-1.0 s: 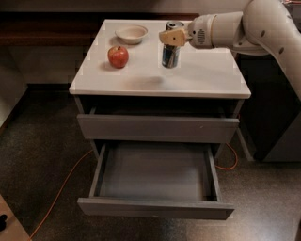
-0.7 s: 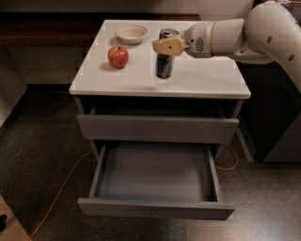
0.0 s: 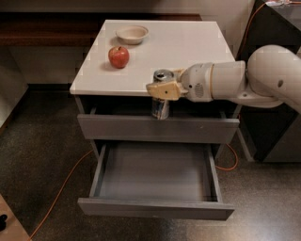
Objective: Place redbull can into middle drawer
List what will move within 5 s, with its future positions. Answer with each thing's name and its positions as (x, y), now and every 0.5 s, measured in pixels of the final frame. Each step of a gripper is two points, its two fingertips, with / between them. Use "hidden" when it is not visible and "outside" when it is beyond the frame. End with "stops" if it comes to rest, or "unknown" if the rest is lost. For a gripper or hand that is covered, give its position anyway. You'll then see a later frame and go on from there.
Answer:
blue and silver Red Bull can: (162, 94) (161, 120) (163, 138) (164, 146) (166, 153) (163, 163) (159, 175) (157, 179) (158, 183) (156, 182) (154, 181)
robot gripper: (148, 89)/(156, 75) (147, 118)/(155, 103) (149, 138)/(157, 123) (152, 147)/(158, 131) (154, 155)/(160, 140) (152, 165)/(158, 150) (149, 177)/(153, 162) (149, 181)/(152, 167) (150, 184)/(153, 171) (148, 183)/(151, 171) (146, 183)/(149, 171)

